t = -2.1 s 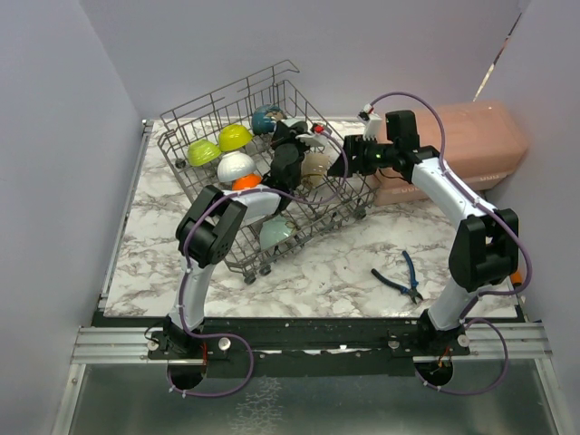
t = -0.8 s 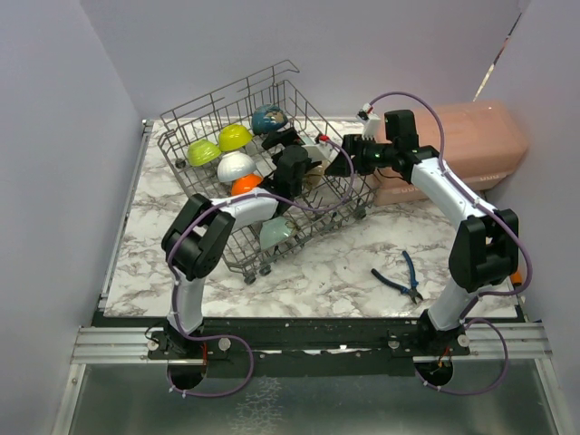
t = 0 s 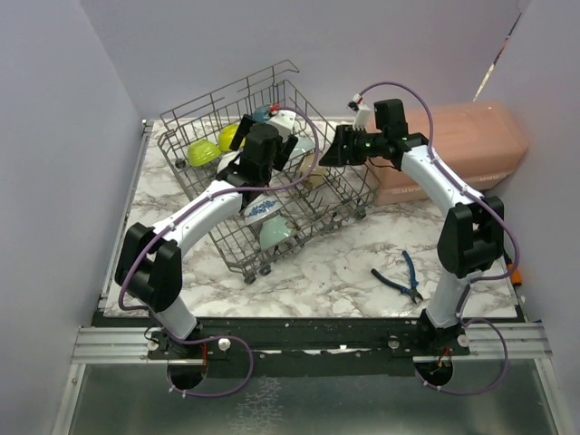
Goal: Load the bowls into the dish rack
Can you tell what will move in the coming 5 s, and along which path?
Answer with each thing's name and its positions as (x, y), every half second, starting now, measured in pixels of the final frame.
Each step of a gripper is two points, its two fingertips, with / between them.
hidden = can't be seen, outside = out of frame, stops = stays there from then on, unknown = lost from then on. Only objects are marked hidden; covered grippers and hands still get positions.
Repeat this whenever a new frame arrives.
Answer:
robot's left gripper: (245, 135)/(275, 148) (256, 157)/(286, 160) (220, 155)/(250, 151) (185, 197)/(217, 192) (202, 177)/(233, 174) (301, 149)/(330, 156) (300, 160)/(326, 170) (304, 165)/(322, 174) (304, 164)/(323, 174) (305, 152)/(326, 162) (302, 146)/(321, 159)
robot's right gripper: (319, 164)/(332, 163) (314, 175)/(329, 172) (336, 153)/(354, 151) (369, 185)/(391, 184) (362, 171)/(382, 168) (373, 175)/(396, 174) (378, 181)/(403, 181) stops

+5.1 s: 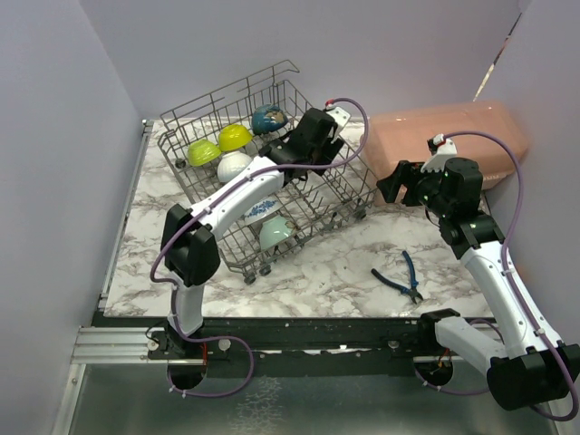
robot's left gripper: (302, 147)/(321, 160) (307, 158)/(323, 175) (310, 163)/(326, 180) (314, 162)/(329, 180) (316, 161)/(329, 180) (314, 162)/(327, 181) (315, 164)/(327, 184) (318, 164)/(330, 184) (320, 172)/(330, 192) (316, 171)/(331, 194) (302, 144)/(328, 167)

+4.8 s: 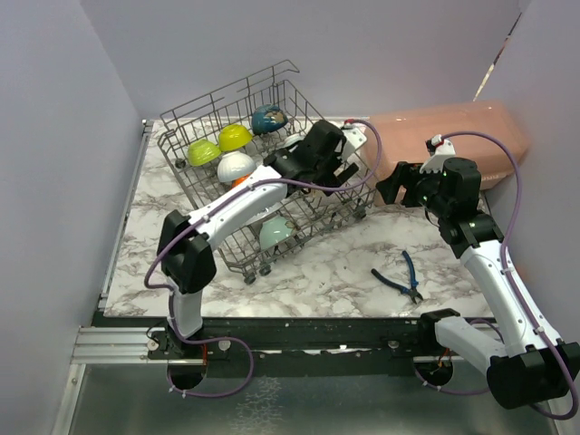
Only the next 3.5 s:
robot's left gripper: (311, 157)/(333, 181) (249, 151)/(281, 162) (155, 190)/(186, 174) (128, 237)/(147, 211) (141, 241)/(162, 218) (161, 221)/(188, 207) stops
robot's right gripper: (379, 184)/(404, 183) (378, 202)/(405, 203) (388, 221)/(416, 230) (403, 220)/(431, 232) (414, 220)/(444, 230) (410, 208)/(441, 218) (411, 196)/(442, 203) (409, 196)/(440, 202)

